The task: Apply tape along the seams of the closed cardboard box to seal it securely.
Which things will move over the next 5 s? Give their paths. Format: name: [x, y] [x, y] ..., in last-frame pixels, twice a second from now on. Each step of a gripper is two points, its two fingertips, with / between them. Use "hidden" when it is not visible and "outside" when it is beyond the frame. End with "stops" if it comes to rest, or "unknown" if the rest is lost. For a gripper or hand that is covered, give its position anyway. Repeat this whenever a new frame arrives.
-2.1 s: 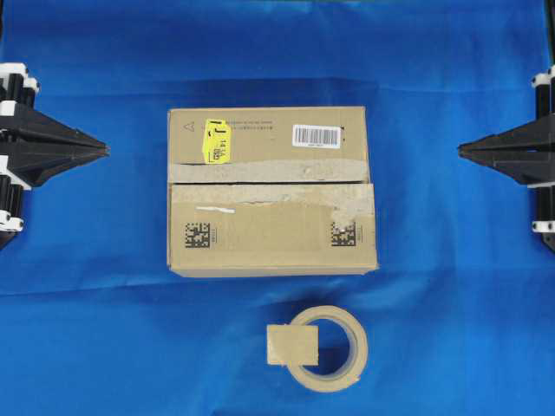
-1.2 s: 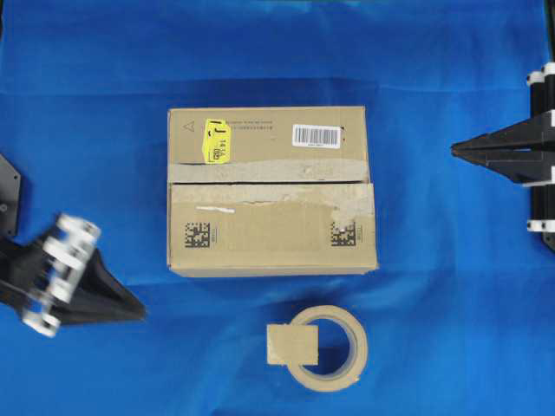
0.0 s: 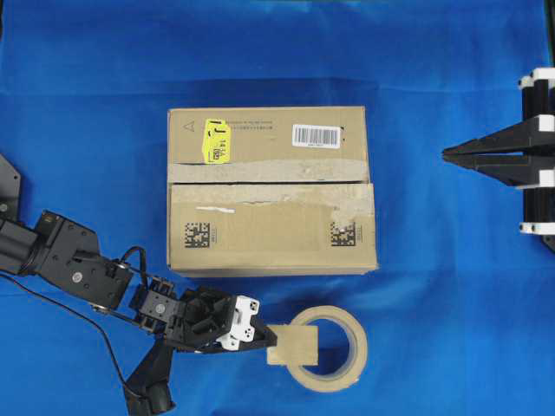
square piece of tan tape: [292, 345] [293, 345] [295, 334] [307, 257] [297, 174] [278, 180] [276, 180] [274, 180] [272, 179] stops
robot's left gripper: [276, 347]/[261, 349] [270, 347]/[267, 348] [280, 347]/[278, 347] [289, 242]/[288, 243] [284, 173]/[283, 175] [262, 181]/[260, 182] [253, 185]/[251, 186] stops
robot's right gripper: [454, 162]/[454, 154] [450, 163]/[450, 155] [447, 165]/[446, 157] [436, 172]/[436, 164] [432, 174]/[432, 166] [428, 175]/[428, 167] [420, 178]/[419, 171] [358, 179]/[359, 141] [276, 189]/[280, 148] [276, 196]/[279, 158] [276, 194]/[279, 158]

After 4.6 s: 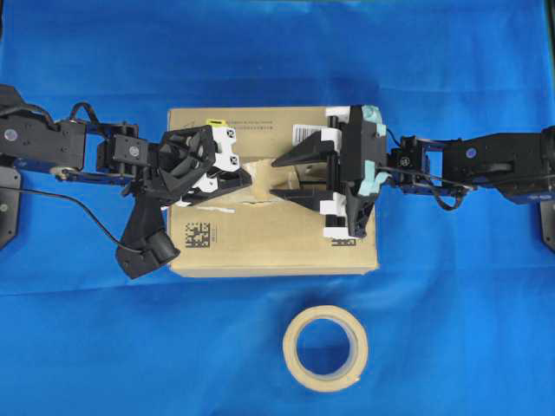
robot's left gripper: [251, 185]/[248, 186] [250, 185]/[248, 186] [263, 177]/[235, 193] [265, 177]/[236, 193] [266, 177]/[235, 193] [263, 172]/[234, 192] [265, 167]/[264, 173] [271, 151]/[271, 154] [277, 163]/[277, 167] [268, 165]/[268, 169] [240, 169]/[240, 172]
robot's right gripper: [276, 195]/[279, 159] [276, 194]/[280, 159] [277, 191]/[280, 160] [278, 190]/[281, 161] [281, 180]/[282, 174] stops

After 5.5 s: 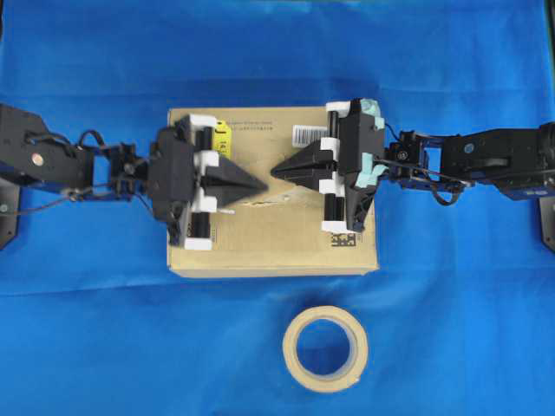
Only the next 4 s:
robot's left gripper: [266, 186]/[265, 190] [276, 194]/[276, 198] [273, 193]/[272, 196] [253, 197]/[252, 201] [237, 214]/[236, 218] [222, 183]/[222, 188] [152, 158]/[152, 162] [98, 167]/[98, 171] [91, 173]/[91, 177]
robot's right gripper: [278, 173]/[279, 167] [269, 168]/[270, 162] [260, 182]/[261, 175] [269, 197]/[270, 191] [285, 211]/[285, 204] [309, 202]/[308, 195] [395, 181]/[394, 173] [462, 190]/[461, 183] [456, 188]/[456, 181]

